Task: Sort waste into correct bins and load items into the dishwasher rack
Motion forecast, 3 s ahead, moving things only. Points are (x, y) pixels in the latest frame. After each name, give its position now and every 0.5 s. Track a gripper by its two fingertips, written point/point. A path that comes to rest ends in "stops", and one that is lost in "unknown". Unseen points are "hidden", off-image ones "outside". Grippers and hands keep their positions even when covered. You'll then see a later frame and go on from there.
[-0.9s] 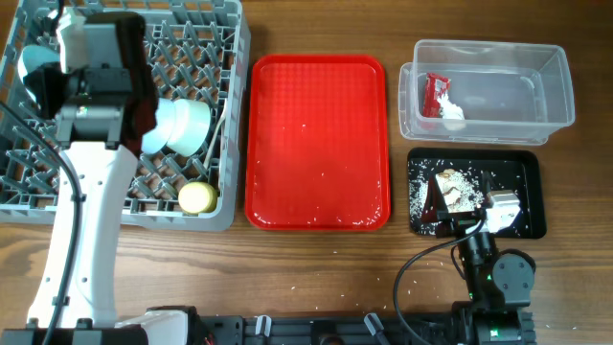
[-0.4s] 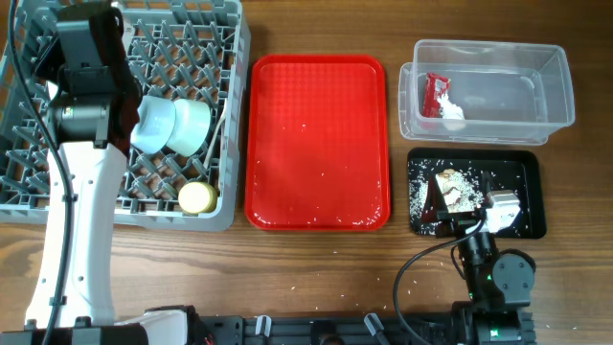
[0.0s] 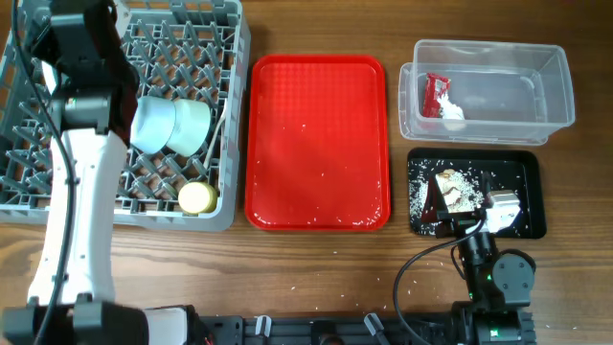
robot's left gripper: (46, 31)/(46, 31) (67, 37)/(68, 39) (115, 85)/(185, 88) (97, 180)/(174, 187) (173, 173)/(227, 185) (181, 181)/(230, 187) (180, 181)/(229, 186)

